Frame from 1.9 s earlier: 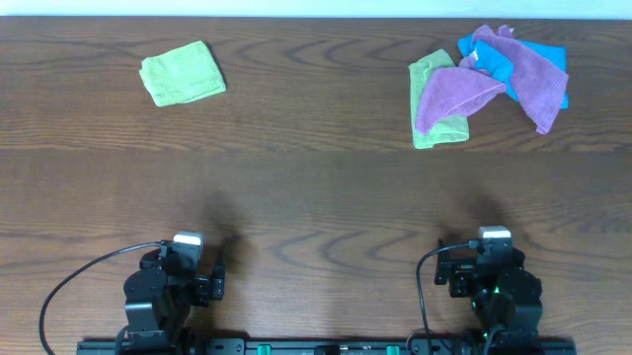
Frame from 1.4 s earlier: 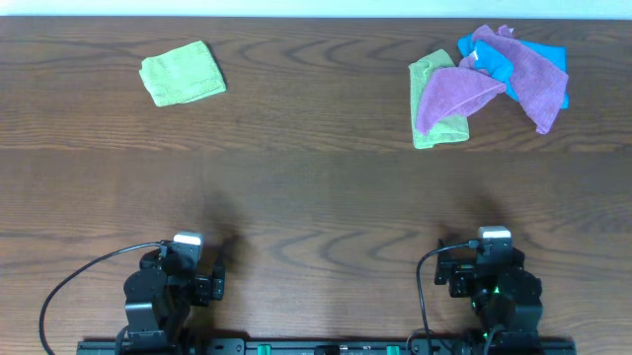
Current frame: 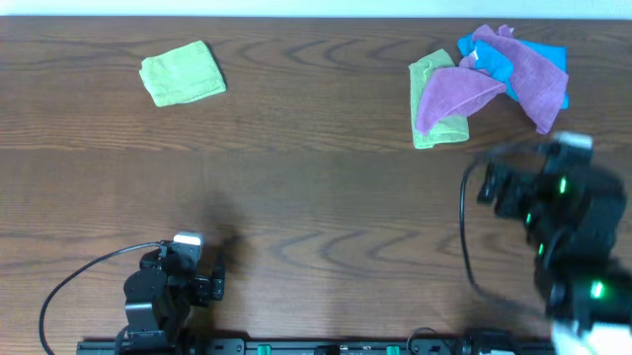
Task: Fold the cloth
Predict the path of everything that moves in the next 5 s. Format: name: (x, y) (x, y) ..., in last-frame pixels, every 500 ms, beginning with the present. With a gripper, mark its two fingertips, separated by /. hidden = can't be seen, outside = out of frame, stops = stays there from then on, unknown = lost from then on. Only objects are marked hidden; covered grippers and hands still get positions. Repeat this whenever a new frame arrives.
purple cloth: (454, 96) (454, 96) (454, 96) (454, 96) (453, 96) (449, 95) (446, 95) (443, 106) (428, 118) (381, 144) (344, 176)
robot's right gripper: (490, 164)/(550, 176) (487, 79)/(540, 92) (468, 63)/(511, 76) (465, 65)/(503, 84) (462, 67)/(494, 90) (459, 72)/(477, 86) (464, 78)/(464, 78) (471, 68)/(471, 68) (431, 87)/(431, 87) (326, 132)/(326, 132) (276, 168)/(276, 168)

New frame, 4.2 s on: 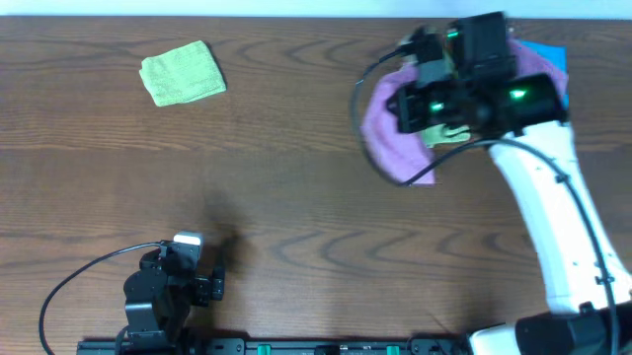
purple cloth: (403, 125) (366, 157) (329, 189) (322, 184) (278, 131) (278, 131) (278, 131) (278, 131) (290, 135) (317, 146) (345, 156)
robot's left gripper: (173, 245)/(221, 254) (173, 245)/(221, 254) (173, 245)/(221, 254) (174, 247)/(221, 251) (174, 249)/(220, 249) (181, 248)/(223, 241) (180, 246)/(222, 232) (188, 238)/(228, 222) (190, 237)/(230, 221) (191, 237)/(229, 218) (192, 237)/(229, 216)
robot's right gripper: (384, 105)/(384, 105) (306, 142)/(306, 142) (289, 178)/(289, 178) (308, 159)/(308, 159) (269, 95)/(302, 77) (305, 138)/(343, 119) (306, 152)/(337, 141) (302, 153)/(327, 145) (302, 149)/(315, 146) (335, 146)/(335, 146) (362, 151)/(398, 139)

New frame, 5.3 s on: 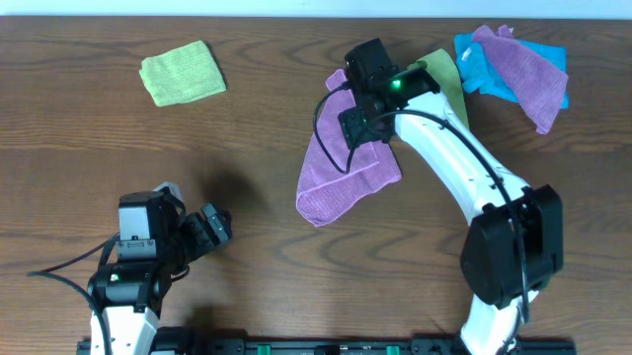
purple cloth: (347, 157) (347, 157) (347, 157) (334, 164) (322, 172) (296, 177) (287, 157) stops
robot's right gripper: (351, 135)/(383, 125) (348, 154)/(374, 146) (348, 160)/(373, 153) (360, 157)/(360, 157) (333, 157)/(333, 157) (304, 147)/(304, 147) (273, 147)/(283, 138) (294, 162)/(318, 145) (331, 173)/(356, 147) (332, 195)/(352, 170) (326, 194)/(343, 171)

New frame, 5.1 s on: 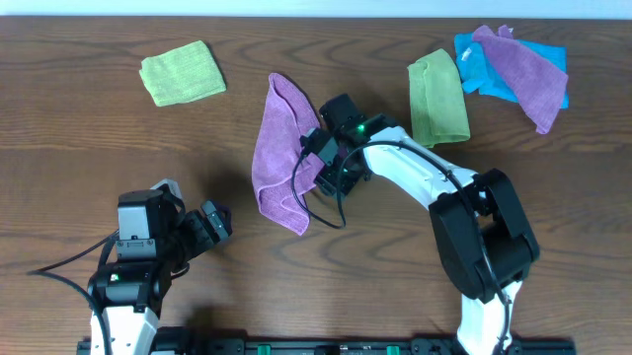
purple cloth: (287, 157) (287, 157) (287, 157) (304, 168) (330, 185) (351, 188) (364, 183) stops
robot's right gripper: (324, 192)/(341, 170) (317, 180)/(332, 161) (317, 178)/(329, 165) (334, 170)/(334, 170) (374, 163)/(374, 163) (397, 182)/(409, 166) (370, 183)/(392, 161) (369, 165)/(394, 158) (361, 167)/(385, 163) (360, 166)/(379, 164) (362, 170)/(373, 169)

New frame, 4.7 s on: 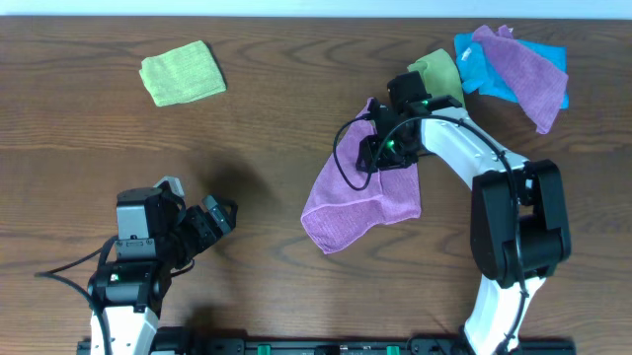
purple cloth: (363, 183) (363, 184) (351, 187) (333, 190) (309, 192) (301, 194) stops
robot's left gripper: (203, 229)/(235, 206) (203, 229)/(235, 206) (201, 228)/(234, 205) (201, 228)/(233, 204) (191, 228)/(225, 203) (168, 226)/(202, 198) (153, 223)/(194, 196) (167, 236)/(205, 204) (187, 226)/(221, 194) (201, 223)/(231, 192) (222, 226)/(251, 196)
robot's right gripper: (359, 167)/(377, 164) (364, 170)/(365, 170) (320, 170)/(320, 170) (276, 146)/(276, 146) (242, 192)/(242, 192) (219, 218)/(237, 203) (258, 169)/(280, 158) (327, 187)/(354, 179) (359, 236)/(385, 234) (355, 242)/(380, 245) (354, 242)/(379, 246)

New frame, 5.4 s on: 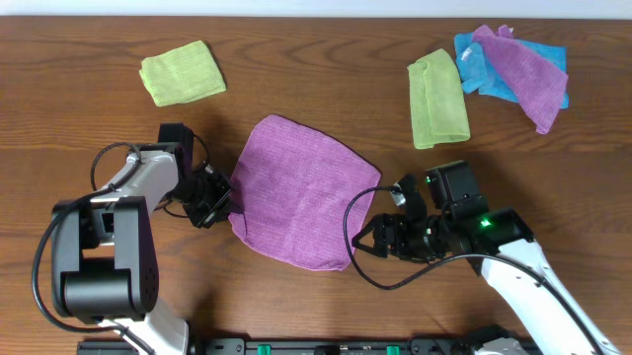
purple cloth: (302, 194) (303, 195) (305, 197) (308, 199) (309, 200) (309, 196) (306, 161) (322, 114) (310, 75) (312, 82) (310, 87)
robot's left gripper: (240, 214)/(241, 213) (245, 216)/(246, 215) (249, 219)/(250, 219) (258, 224)/(258, 223) (259, 225)/(260, 224) (262, 225)/(263, 224) (260, 159)/(261, 158) (257, 89)/(257, 88) (246, 51)/(247, 50) (251, 68)/(251, 67) (251, 80)/(251, 79)
robot's right gripper: (354, 242)/(379, 247) (352, 257)/(375, 266) (355, 260)/(374, 274) (345, 253)/(362, 266) (336, 255)/(348, 264) (347, 247)/(347, 247) (354, 158)/(354, 158) (367, 89)/(367, 89) (374, 49)/(374, 49) (377, 60)/(377, 60) (378, 74)/(378, 74)

